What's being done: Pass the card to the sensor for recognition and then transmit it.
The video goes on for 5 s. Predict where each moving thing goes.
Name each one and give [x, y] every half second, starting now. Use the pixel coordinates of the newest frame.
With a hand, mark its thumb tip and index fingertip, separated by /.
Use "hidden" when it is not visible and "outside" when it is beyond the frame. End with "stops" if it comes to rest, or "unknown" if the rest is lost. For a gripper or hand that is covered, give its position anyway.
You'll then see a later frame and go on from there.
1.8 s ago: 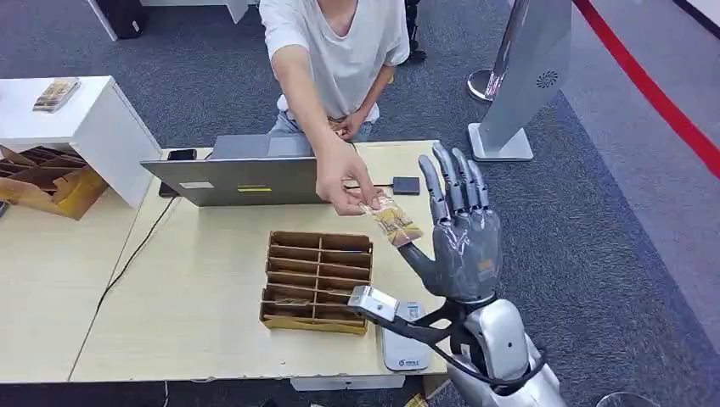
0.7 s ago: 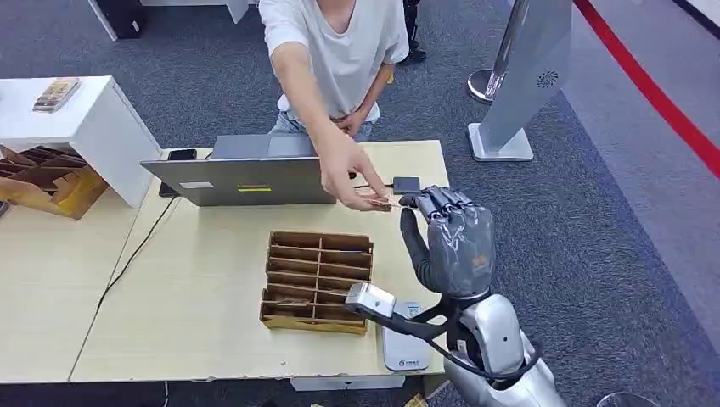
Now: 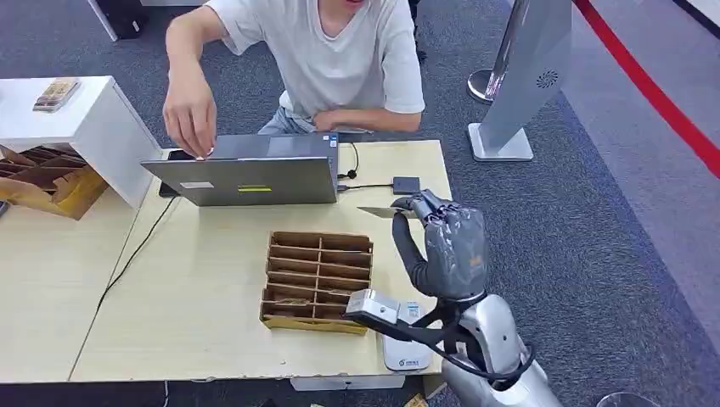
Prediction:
yellow printed card: [384, 212] [363, 252] [361, 289] [373, 307] [383, 318] [390, 324] [396, 328] [400, 328] [404, 327] [408, 320] [411, 310]
five-fingered robot hand: [399, 216]/[395, 205] [381, 252]/[379, 239] [380, 287]/[380, 273] [389, 305]/[392, 291] [397, 315]/[401, 301] [403, 323]/[407, 308] [408, 327]/[411, 312] [410, 326]/[413, 312] [412, 324]/[416, 310] [413, 317]/[417, 302] [414, 309]/[414, 294]
human hand on the left: [210, 146]/[205, 156] [261, 110]/[261, 119] [295, 108]/[297, 115] [294, 145]/[292, 153] [284, 211]/[280, 219] [284, 244]/[277, 252] [291, 250]/[279, 257] [295, 240]/[283, 247] [289, 209]/[278, 217] [253, 119]/[244, 127] outside
human hand on the right: [316, 116]/[315, 125] [309, 116]/[305, 123] [305, 108]/[299, 114] [304, 105]/[298, 112] [301, 108]/[293, 115] [299, 110]/[291, 117] [298, 111]/[290, 119] [298, 111]/[290, 119] [299, 113]/[292, 121] [304, 118]/[300, 126] [267, 111]/[253, 125]

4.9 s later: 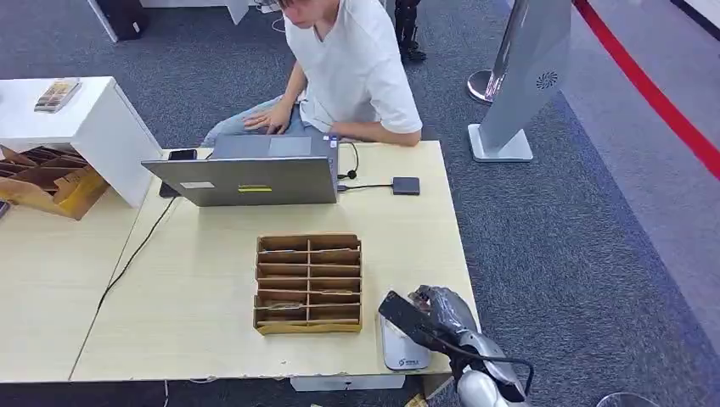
yellow printed card: [412, 310] [409, 307] [409, 304] [410, 304] [411, 304] [420, 295] [443, 275] [454, 251] [452, 235] [442, 221] [415, 201]
five-fingered robot hand: [414, 309]/[415, 295] [412, 306]/[412, 292] [412, 304]/[409, 290] [412, 304]/[409, 290] [412, 304]/[409, 290] [424, 296]/[422, 284] [446, 277]/[446, 265] [460, 254]/[465, 242] [461, 239]/[466, 227] [450, 225]/[457, 212] [422, 206]/[429, 190]
human hand on the left: outside [273, 107]/[271, 109] outside outside outside outside outside outside [292, 120]/[285, 126] stops
human hand on the right: [259, 114]/[243, 126] [298, 100]/[292, 121] [308, 80]/[306, 102] [312, 86]/[313, 108] [315, 93]/[320, 115] [317, 91]/[325, 114] [310, 95]/[315, 116] [311, 104]/[311, 121] [351, 100]/[341, 121] [412, 174]/[381, 192] [411, 181]/[378, 207]

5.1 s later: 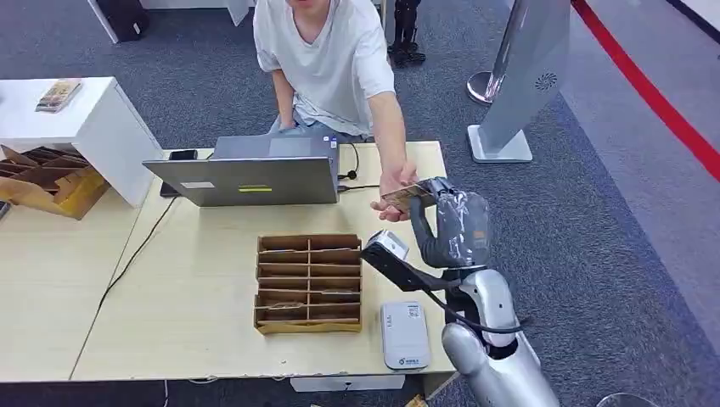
yellow printed card: [408, 197] [374, 164] [340, 132] [306, 109] [272, 125] stops
five-fingered robot hand: [415, 201]/[423, 186] [405, 213]/[416, 177] [395, 225]/[409, 169] [381, 239]/[396, 166] [352, 256]/[357, 180] [331, 271]/[322, 195] [339, 273]/[329, 202] [340, 275]/[330, 206] [338, 278]/[327, 209] [335, 278]/[324, 212] [334, 277]/[323, 216]
human hand on the left: [294, 126]/[283, 132] [293, 124]/[283, 130] [292, 123]/[282, 128] [289, 121]/[279, 127] [277, 121]/[269, 128] stops
human hand on the right: [407, 178]/[375, 206] [375, 149]/[353, 172] [342, 120]/[330, 138] [309, 100]/[305, 114] [276, 114]/[268, 127] [273, 116]/[261, 125] [264, 48]/[251, 68] [268, 20]/[250, 36] [273, 9]/[250, 18] stops

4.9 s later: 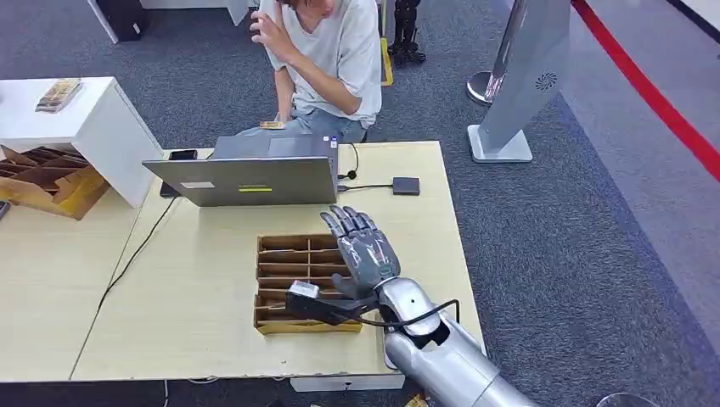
thin printed card: [335, 251] [335, 251] [335, 251] [335, 251] [335, 251] [335, 251] [337, 252] [339, 252] [335, 244] [327, 228] [318, 214]
five-fingered robot hand: [334, 278]/[323, 215] [335, 275]/[325, 221] [338, 274]/[328, 229] [338, 272]/[327, 227] [337, 268]/[330, 233] [337, 264]/[332, 238] [336, 260]/[333, 243] [335, 255]/[332, 244] [329, 247]/[326, 235] [319, 230]/[317, 218] [317, 217]/[315, 206]
human hand on the right: [277, 9]/[252, 15] [276, 10]/[253, 17] [267, 53]/[258, 55] [286, 94]/[280, 105] [283, 102]/[278, 111] [281, 110]/[277, 118] [279, 115]/[276, 123] [278, 115]/[276, 123] [279, 114]/[276, 122] [280, 111]/[277, 119] [306, 102]/[300, 92]

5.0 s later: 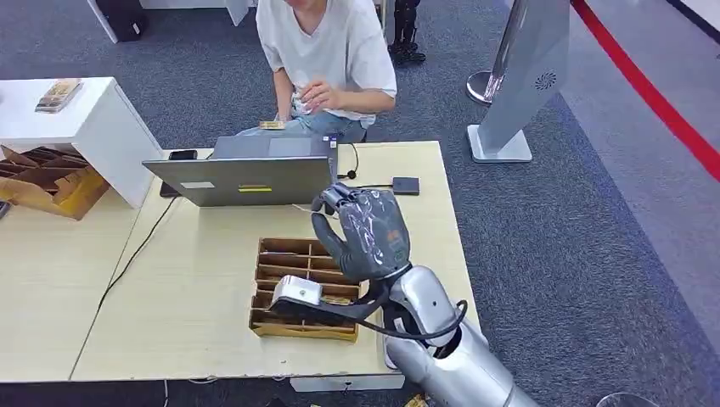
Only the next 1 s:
thin printed card: [318, 214] [318, 202] [326, 174]
five-fingered robot hand: [317, 217]/[315, 206] [316, 206]/[314, 193] [321, 178]/[318, 163]
human hand on the right: [306, 102]/[300, 92] [318, 130]/[309, 152] [283, 150]/[311, 173]

